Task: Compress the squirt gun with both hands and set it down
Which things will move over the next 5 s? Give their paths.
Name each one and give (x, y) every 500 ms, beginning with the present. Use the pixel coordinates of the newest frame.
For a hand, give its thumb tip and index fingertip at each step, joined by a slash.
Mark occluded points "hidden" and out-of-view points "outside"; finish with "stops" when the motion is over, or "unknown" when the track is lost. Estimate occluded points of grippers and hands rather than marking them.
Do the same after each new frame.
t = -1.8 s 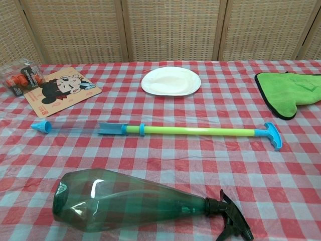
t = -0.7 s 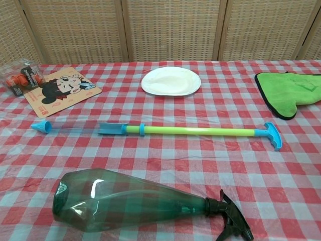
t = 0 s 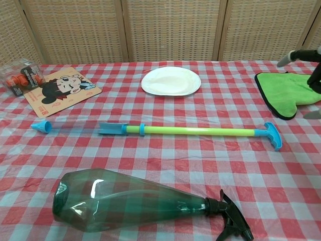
green and blue squirt gun: (157, 131) (157, 131) (157, 131) (157, 131) (157, 131) (159, 130) (168, 104) (168, 64) (167, 52) (169, 57) (170, 60)
right robot hand: (304, 117)/(278, 66) (266, 119)/(257, 104) (261, 125)/(255, 113) (256, 131)/(252, 121) (255, 137)/(251, 127) (258, 140)/(257, 131) (256, 123)/(258, 114) (259, 93)/(262, 83) (266, 81)/(269, 69) (272, 82)/(275, 70) (273, 84)/(276, 72)

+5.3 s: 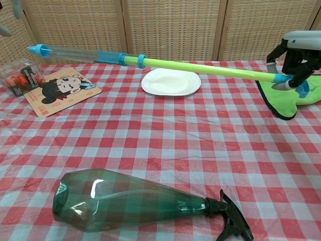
green and blue squirt gun: (168, 65) (167, 66) (164, 66) (166, 64) (165, 63) (163, 63) (161, 68) (164, 72) (167, 74) (168, 79) (166, 82)
left robot hand: (11, 35)/(19, 18) (13, 49)/(27, 34) (17, 53)/(31, 37) (23, 57)/(38, 43) (27, 61)/(38, 47) (31, 57)/(39, 49) (34, 61)/(43, 52) (46, 67)/(53, 58) (58, 73)/(66, 65) (70, 79)/(78, 70) (78, 82)/(85, 72)
right robot hand: (272, 87)/(275, 75) (273, 88)/(275, 76) (274, 86)/(276, 73) (275, 85)/(277, 73) (276, 85)/(278, 72) (273, 85)/(276, 73) (266, 91)/(268, 78) (259, 92)/(262, 79) (252, 92)/(256, 79) (244, 96)/(248, 82) (237, 99)/(241, 85)

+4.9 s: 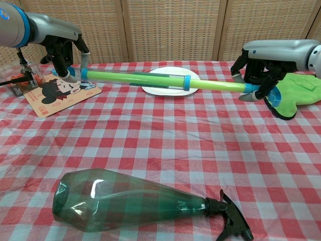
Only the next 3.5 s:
green and blue squirt gun: (167, 81) (166, 84) (166, 89) (173, 101) (179, 128) (181, 143) stops
left robot hand: (76, 81)/(83, 72) (83, 84)/(91, 74) (85, 89)/(92, 79) (88, 100)/(94, 90) (93, 110)/(100, 99) (93, 111)/(104, 93) (71, 83)/(90, 49) (17, 27)/(35, 0)
right robot hand: (239, 98)/(243, 85) (232, 101)/(236, 88) (231, 106)/(235, 92) (245, 121)/(245, 105) (254, 130)/(248, 113) (261, 130)/(245, 108) (284, 121)/(253, 78) (319, 123)/(286, 60)

